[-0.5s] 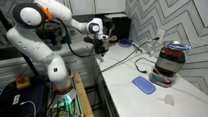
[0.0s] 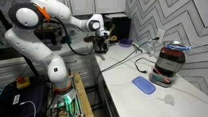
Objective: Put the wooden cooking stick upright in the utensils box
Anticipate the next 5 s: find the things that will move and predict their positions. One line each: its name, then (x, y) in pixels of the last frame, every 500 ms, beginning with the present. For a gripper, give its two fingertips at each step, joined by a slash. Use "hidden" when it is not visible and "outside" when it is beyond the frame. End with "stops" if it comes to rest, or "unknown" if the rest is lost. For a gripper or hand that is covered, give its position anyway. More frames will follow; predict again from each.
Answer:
slotted wooden spatula: (108, 40) (108, 40) (108, 40) (108, 40) (108, 40) (108, 39) (109, 37) (109, 35) (107, 31) (108, 27) (107, 21)
gripper: (105, 53)/(101, 51) (106, 41)/(102, 38) (106, 39)/(101, 37) (106, 38)/(102, 35) (106, 40)/(105, 38) (107, 42)/(106, 40) (106, 42)/(106, 41) (108, 37)/(107, 37) (106, 34)/(106, 34) (107, 30)/(107, 30) (108, 24)/(107, 24)

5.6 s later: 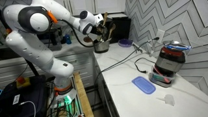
slotted wooden spatula: (104, 24) (99, 24) (99, 28) (98, 29) (98, 29) (99, 26) (102, 25) (106, 30) (105, 33) (103, 33) (101, 34)
gripper: (104, 28)/(103, 28) (99, 27)/(98, 27) (100, 32)/(99, 32) (99, 32)/(98, 32) (98, 33)/(97, 33) (101, 29)/(100, 29) (102, 28)/(101, 28) (106, 35)/(106, 34) (105, 36)/(104, 36) (103, 37)/(102, 37) (101, 37)/(99, 37)

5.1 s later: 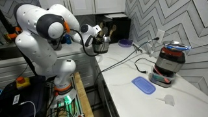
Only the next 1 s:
gripper: (101, 37)/(98, 37) (104, 33)/(97, 33) (107, 31)/(100, 31)

